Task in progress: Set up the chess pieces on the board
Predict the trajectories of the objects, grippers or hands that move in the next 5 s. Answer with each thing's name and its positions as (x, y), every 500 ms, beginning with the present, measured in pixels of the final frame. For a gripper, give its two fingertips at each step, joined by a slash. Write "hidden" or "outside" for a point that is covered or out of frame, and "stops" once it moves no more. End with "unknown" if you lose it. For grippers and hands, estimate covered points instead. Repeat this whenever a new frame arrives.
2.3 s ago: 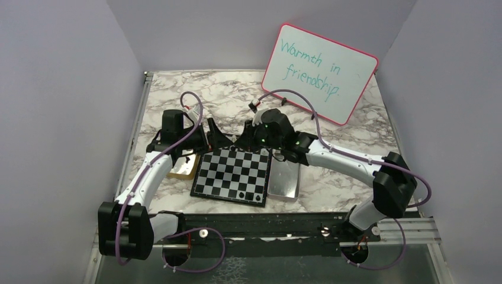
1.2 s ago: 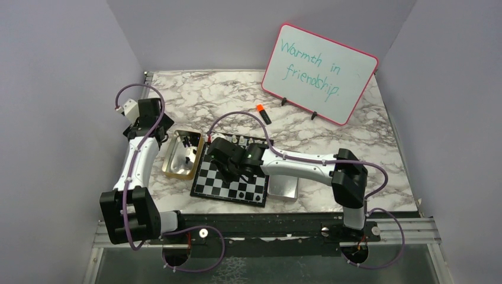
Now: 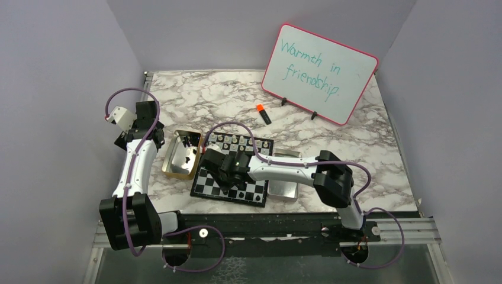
black chess piece: (187, 160) (187, 160) (187, 160) (187, 160) (187, 160) (187, 160) (187, 160) (187, 160) (187, 160) hidden (204, 133)
robot's left gripper: (136, 150)/(149, 130) (136, 150)/(149, 130) (136, 150)/(149, 130) (138, 149)/(153, 130) (162, 138)/(178, 127) (174, 148)/(184, 144) (183, 158)/(190, 155) (185, 159)/(189, 157) (186, 158)/(188, 157) (185, 138)/(187, 137) (203, 133)/(204, 132)
robot's right gripper: (223, 187)/(224, 186) (222, 188)/(223, 187) (220, 189)/(223, 186) (218, 189)/(225, 184) (221, 183)/(241, 168) (232, 180)/(252, 166) (235, 177)/(256, 164) (235, 177)/(256, 163) (235, 177)/(256, 164) (235, 173)/(256, 158) (239, 166)/(249, 150)

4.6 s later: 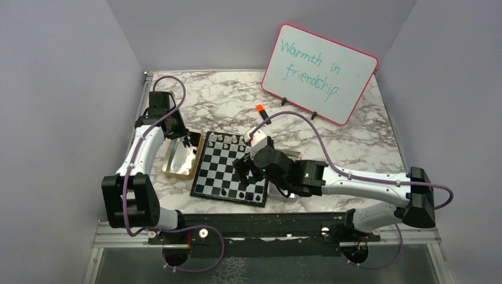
black chess piece: hidden (207, 134) (219, 140) (222, 145) (224, 146) (224, 145) (224, 144) (225, 145) stops
robot's left gripper: (186, 134)/(188, 133) (205, 133)/(207, 132) (218, 140)/(219, 139) (221, 145)/(222, 144) (222, 146)/(222, 145) (222, 144)/(223, 143) (222, 142)/(223, 140) (225, 144)/(225, 142) (224, 144)/(225, 143) (224, 144)/(225, 142) (220, 148)/(226, 136)
robot's right gripper: (236, 171)/(256, 155) (238, 161)/(245, 150) (224, 160)/(227, 152) (216, 156)/(218, 149) (215, 152)/(215, 152) (221, 151)/(221, 151) (221, 151)/(223, 147) (221, 150)/(224, 146) (223, 148)/(224, 146) (223, 148)/(223, 147) (231, 148)/(231, 147)

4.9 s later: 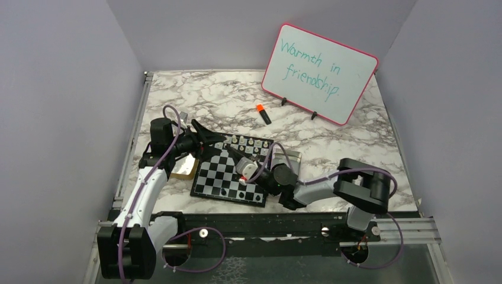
black chess piece: (227, 147) hidden hidden hidden hidden hidden hidden hidden (259, 189) stops
robot's left gripper: (222, 149)/(226, 138) (206, 136)/(220, 126) (174, 138)/(195, 130) (163, 140)/(185, 130) (158, 142)/(180, 131) (158, 142)/(180, 131) (158, 142)/(180, 132) (158, 142)/(180, 132) (158, 143)/(180, 132) (163, 143)/(185, 134) (178, 139)/(185, 137)
robot's right gripper: (228, 149)/(228, 148) (242, 149)/(242, 148) (256, 164)/(257, 164) (259, 182)/(260, 181) (259, 186)/(260, 186) (260, 188)/(261, 187) (259, 190)/(261, 189) (259, 192)/(261, 190) (258, 192)/(262, 189) (258, 179)/(262, 175) (260, 160)/(267, 155)

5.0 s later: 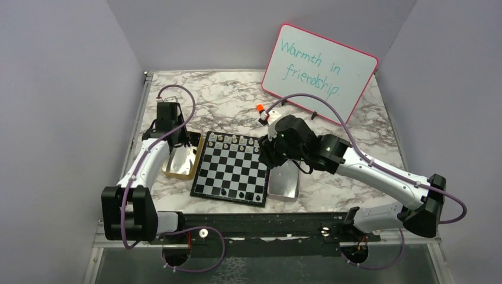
black chess piece: (186, 143) (186, 143) (186, 143) (186, 143) (186, 143) (186, 143) hidden hidden hidden hidden (228, 171)
robot's left gripper: (179, 137)/(185, 136) (182, 137)/(185, 136) (179, 141)/(182, 140) (180, 138)/(183, 138) (180, 139)/(184, 138) (182, 142)/(185, 141) (188, 140)/(190, 140) (200, 136)/(202, 135) (217, 150)/(219, 150) (221, 158)/(223, 159) (226, 169)/(228, 171)
robot's right gripper: (260, 159)/(267, 153) (261, 158)/(268, 152) (261, 157)/(268, 151) (260, 158)/(267, 152) (259, 158)/(266, 152) (259, 159)/(266, 152) (259, 160)/(266, 154) (254, 155)/(260, 149) (254, 153)/(259, 146) (285, 145)/(292, 139) (301, 141)/(309, 136)

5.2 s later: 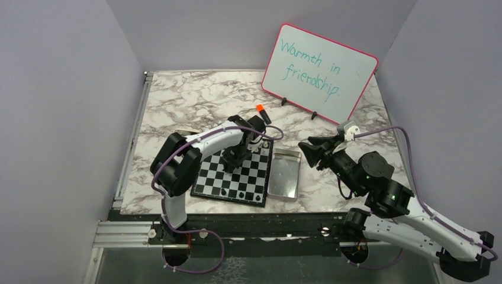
robot's left gripper: (226, 169)/(229, 171) (228, 166)/(235, 172) (220, 138)/(231, 141) (190, 133)/(210, 129) (189, 138)/(208, 133) (188, 136)/(205, 132) (188, 135)/(204, 132) (189, 135)/(203, 132) (190, 135)/(204, 132) (194, 136)/(207, 132) (187, 130)/(198, 124)
robot's right gripper: (299, 142)/(307, 137) (296, 142)/(304, 137) (274, 149)/(281, 145) (244, 163)/(249, 159) (230, 165)/(235, 162) (227, 169)/(231, 168) (227, 171)/(230, 169) (228, 171)/(229, 170) (229, 172)/(230, 172) (228, 170)/(231, 168) (224, 166)/(226, 157)

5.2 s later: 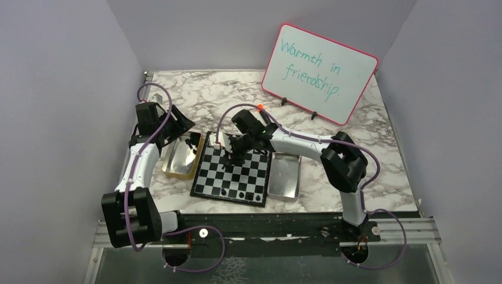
black chess piece: (227, 166) (228, 167) (228, 168) (228, 168) (228, 168) (237, 162) (232, 139) (235, 136) (235, 135) (236, 139) (239, 149)
robot's left gripper: (184, 130)/(194, 123) (183, 130)/(192, 122) (183, 130)/(192, 122) (183, 130)/(192, 123) (184, 130)/(193, 122) (200, 130)/(207, 126) (227, 135)/(230, 133) (229, 135)/(233, 133) (232, 135)/(234, 134) (235, 136)/(235, 136) (240, 149)/(240, 149)
robot's right gripper: (227, 165)/(225, 156) (229, 172)/(224, 164) (227, 170)/(222, 163) (226, 170)/(222, 164) (226, 170)/(224, 167) (235, 159)/(235, 156) (234, 141)/(235, 138) (234, 137)/(235, 134) (234, 137)/(235, 134) (235, 141)/(236, 135) (251, 158)/(259, 137)

